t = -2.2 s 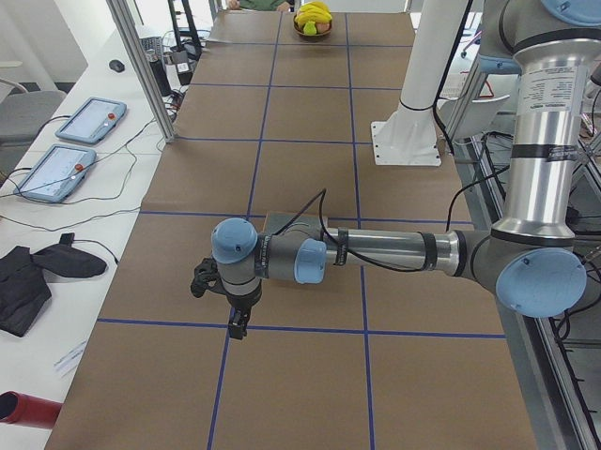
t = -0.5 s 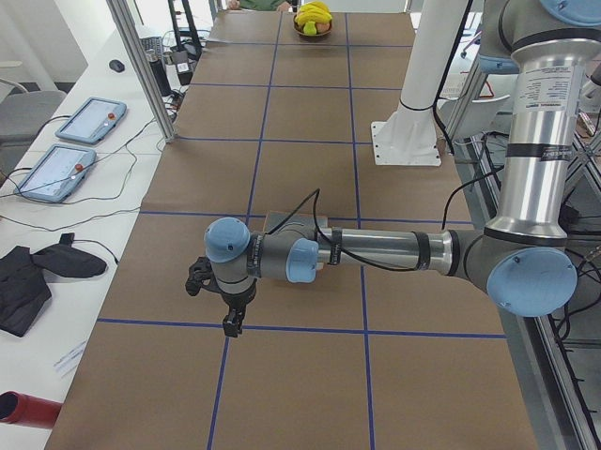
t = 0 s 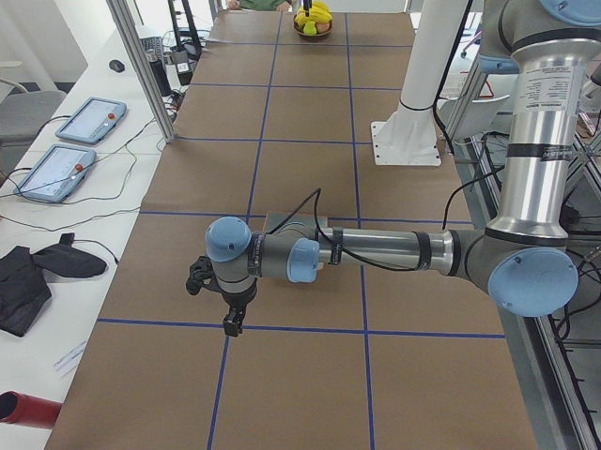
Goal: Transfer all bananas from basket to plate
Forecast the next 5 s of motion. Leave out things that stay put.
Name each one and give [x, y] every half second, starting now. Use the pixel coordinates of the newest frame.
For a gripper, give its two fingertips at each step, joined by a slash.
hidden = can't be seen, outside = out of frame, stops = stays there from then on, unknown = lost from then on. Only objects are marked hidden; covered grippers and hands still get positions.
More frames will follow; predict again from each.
robot's left gripper: [239, 330]/[250, 298] [237, 328]/[249, 296] [237, 327]/[249, 295] [236, 326]/[249, 294] [234, 324]/[247, 293] [232, 323]/[246, 292] [231, 322]/[245, 291] [232, 324]/[246, 293] [233, 325]/[246, 294] [233, 327]/[246, 295] [217, 305]/[233, 277]
robot's right gripper: [309, 16]/[311, 8] [312, 16]/[315, 7] [316, 17]/[319, 8] [318, 17]/[321, 8] [320, 19]/[323, 10] [322, 21]/[325, 12] [323, 22]/[326, 13] [323, 22]/[325, 18] [319, 19]/[321, 15] [313, 7]/[315, 3] outside

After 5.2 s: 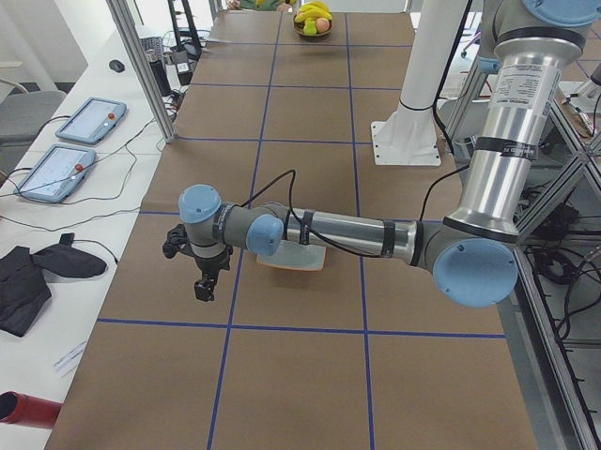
yellow banana: hidden hidden [256, 31] [265, 42] [275, 55] [284, 67] stops
robot's left gripper: [211, 297]/[226, 269] [201, 276]/[213, 250] [191, 241]/[195, 214] [210, 186]/[206, 160] [231, 142]/[221, 117] [247, 120]/[235, 97] [265, 94]/[253, 73] [268, 86]/[257, 65] [272, 80]/[262, 59] [275, 80]/[265, 59] [277, 79]/[268, 62]
robot's right gripper: [287, 3]/outside [267, 21]/[265, 15] [270, 37]/[269, 31] [291, 54]/[289, 48] [304, 68]/[301, 61] [301, 75]/[298, 68] stops

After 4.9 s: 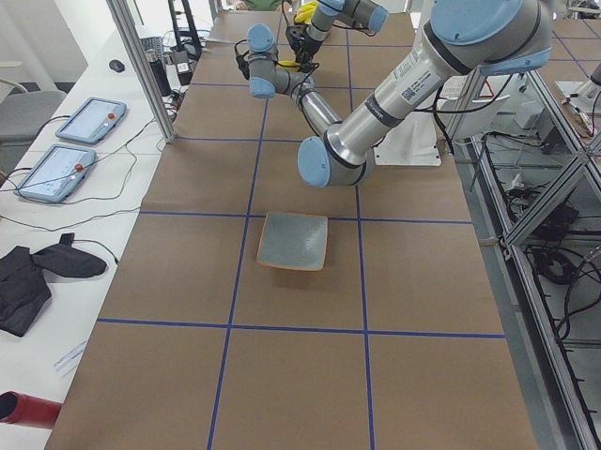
yellow banana: [281, 65] [281, 65] [281, 65] [278, 65] [268, 68] [257, 70] [224, 79] [208, 97] [193, 115] [196, 137] [218, 163]
robot's left gripper: [277, 80]/[268, 61] [277, 78]/[270, 63] [278, 77]/[273, 66] [279, 76]/[275, 66] [279, 76]/[274, 66] [266, 79]/[261, 70] [224, 90]/[218, 80] [208, 121]/[202, 110] [198, 129]/[195, 117] [178, 144]/[178, 132] [200, 180]/[202, 171]
robot's right gripper: [298, 75]/[295, 67] [298, 75]/[295, 67] [298, 75]/[295, 67] [299, 76]/[295, 65] [302, 76]/[295, 60] [307, 72]/[300, 55] [310, 69]/[303, 53] [294, 60]/[287, 45] [273, 52]/[269, 41] [268, 49]/[265, 38] [267, 49]/[264, 38]

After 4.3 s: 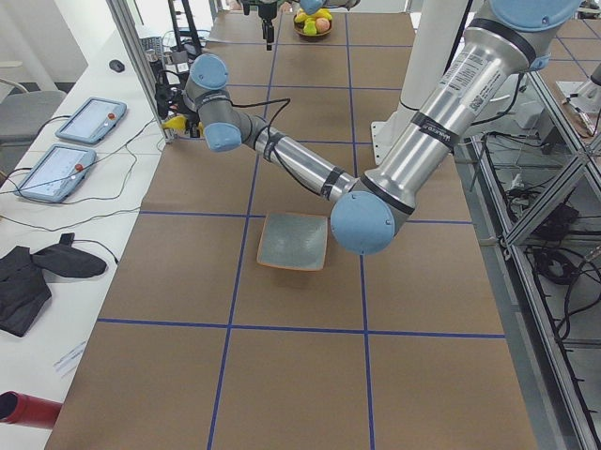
yellow banana: [186, 125] [208, 151] [229, 177] [251, 203] [265, 210] [278, 216] [288, 222] [298, 229] [297, 231] stops
robot's left gripper: [187, 134]/[186, 121] [181, 159]/[183, 149] [223, 194]/[225, 187] [242, 199]/[244, 195] [264, 201]/[266, 199] [270, 208]/[273, 208] [277, 215]/[280, 215] [279, 212]/[285, 211] [276, 200]/[282, 198] [260, 176]/[267, 169] [257, 166]/[263, 156]
robot's right gripper: [270, 50]/[266, 39] [267, 49]/[264, 38] [267, 49]/[264, 38] [267, 49]/[264, 38] [267, 49]/[264, 38] [267, 49]/[264, 38] [267, 49]/[264, 38] [267, 49]/[265, 38] [267, 49]/[265, 38] [264, 40]/[262, 29] [268, 21]/[265, 10]

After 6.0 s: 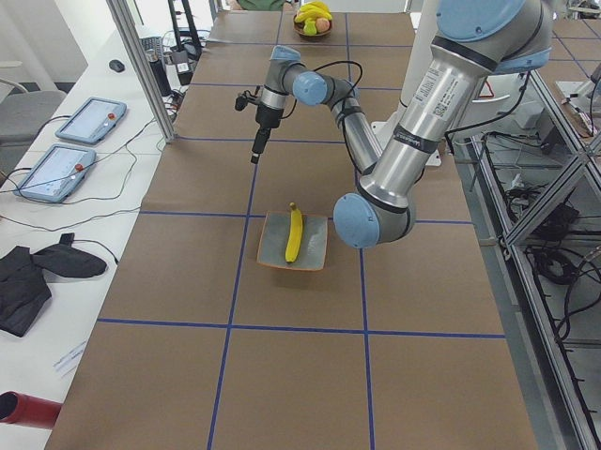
robot's right gripper: [298, 1]/outside [313, 5]/outside [315, 6]/outside [313, 9]/outside [314, 12]/[314, 1] [317, 13]/[317, 3] [319, 14]/[319, 4] [320, 16]/[320, 5] [320, 15]/[320, 7] [320, 14]/[320, 10] [315, 12]/[315, 7]

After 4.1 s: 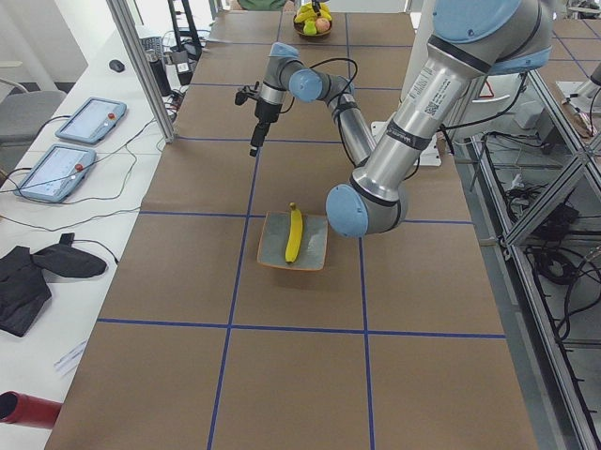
yellow banana: [313, 15] [311, 14] [308, 9] [301, 5] [281, 6] [262, 6] [261, 30] [270, 48] [281, 59] [293, 68] [298, 73]
robot's left gripper: [253, 156]/[259, 147] [254, 156]/[260, 147] [254, 158]/[260, 149] [253, 161]/[259, 151] [252, 160]/[259, 150] [250, 158]/[255, 146] [251, 146]/[250, 127] [257, 119]/[249, 96] [259, 106]/[249, 83] [263, 98]/[252, 75] [264, 94]/[254, 70]
robot's right gripper: [320, 15]/[320, 9] [319, 14]/[319, 9] [315, 10]/[315, 5] [314, 2]/outside outside outside [270, 36]/[269, 31] [284, 53]/[283, 49] [294, 62]/[294, 58] [304, 71]/[302, 68] [309, 78]/[307, 75]

